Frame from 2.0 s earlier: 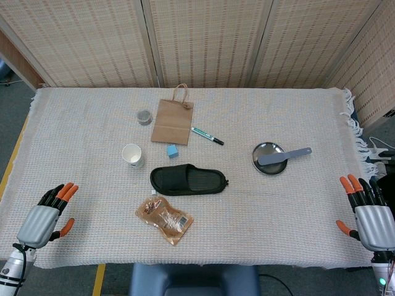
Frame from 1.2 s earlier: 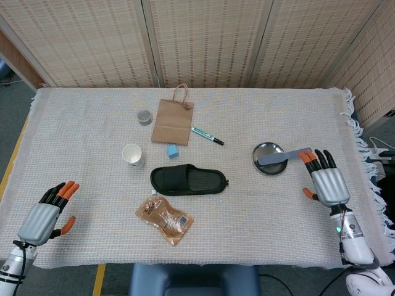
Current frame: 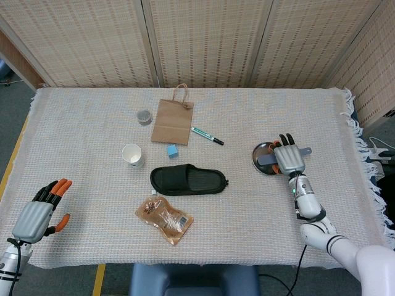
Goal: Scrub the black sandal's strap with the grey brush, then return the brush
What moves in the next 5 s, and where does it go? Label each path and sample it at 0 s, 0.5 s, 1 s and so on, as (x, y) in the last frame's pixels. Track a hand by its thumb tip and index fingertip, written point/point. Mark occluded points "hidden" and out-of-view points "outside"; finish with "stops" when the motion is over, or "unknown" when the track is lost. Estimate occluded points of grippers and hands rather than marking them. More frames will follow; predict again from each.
grey brush: (283, 157) (284, 158) (283, 160) (267, 163) (259, 160) (255, 161) (255, 161) (249, 165) (245, 167) (240, 168) (236, 166)
left robot hand: (68, 215)/(71, 181) (68, 215)/(72, 182) (69, 216)/(73, 183) (90, 220)/(99, 189) (121, 223)/(135, 193) (145, 213)/(159, 186) (156, 210)/(173, 184) (159, 209)/(174, 183) (159, 209)/(174, 185) stops
right robot hand: (274, 167)/(270, 146) (275, 167)/(272, 147) (273, 168)/(270, 149) (258, 172)/(253, 153) (249, 169)/(244, 150) (245, 170)/(240, 151) (245, 170)/(239, 151) (240, 174)/(234, 155) (236, 177)/(229, 158) (230, 179)/(222, 160) (225, 179)/(217, 160)

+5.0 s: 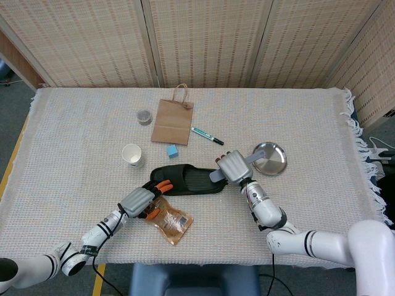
grey brush: (236, 166) (226, 176) (238, 172) (226, 174) (235, 172) (231, 175) (241, 171) (239, 171) (248, 166) (283, 159) (295, 162)
left robot hand: (159, 210)/(172, 186) (157, 210)/(171, 187) (157, 210)/(171, 187) (157, 210)/(171, 187) (157, 210)/(172, 187) (157, 210)/(172, 187) (158, 210)/(172, 187) (158, 210)/(172, 187) (158, 210)/(172, 187) (164, 208)/(178, 182) (154, 216)/(168, 188)
right robot hand: (225, 179)/(217, 160) (218, 187)/(208, 170) (227, 181)/(220, 165) (215, 186)/(207, 170) (222, 184)/(213, 169) (218, 187)/(209, 172) (227, 183)/(218, 170) (225, 184)/(216, 171) (233, 179)/(225, 165) (269, 168)/(263, 150) (281, 169)/(276, 151)

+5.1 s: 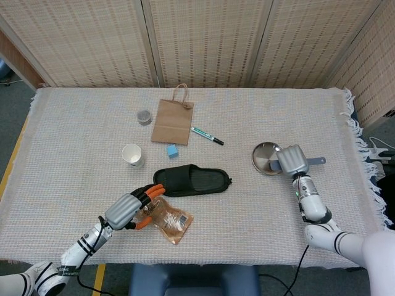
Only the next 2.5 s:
grey brush: (296, 163) (284, 158) (285, 154) (285, 166) stops
left robot hand: (151, 218)/(165, 190) (149, 218)/(163, 191) (149, 216)/(163, 189) (144, 216)/(159, 189) (103, 214)/(111, 184) (64, 216)/(65, 184)
right robot hand: (283, 170)/(277, 152) (270, 166)/(265, 148) (271, 163)/(268, 143) (276, 169)/(270, 143) (312, 192)/(311, 155) (357, 221)/(368, 181)

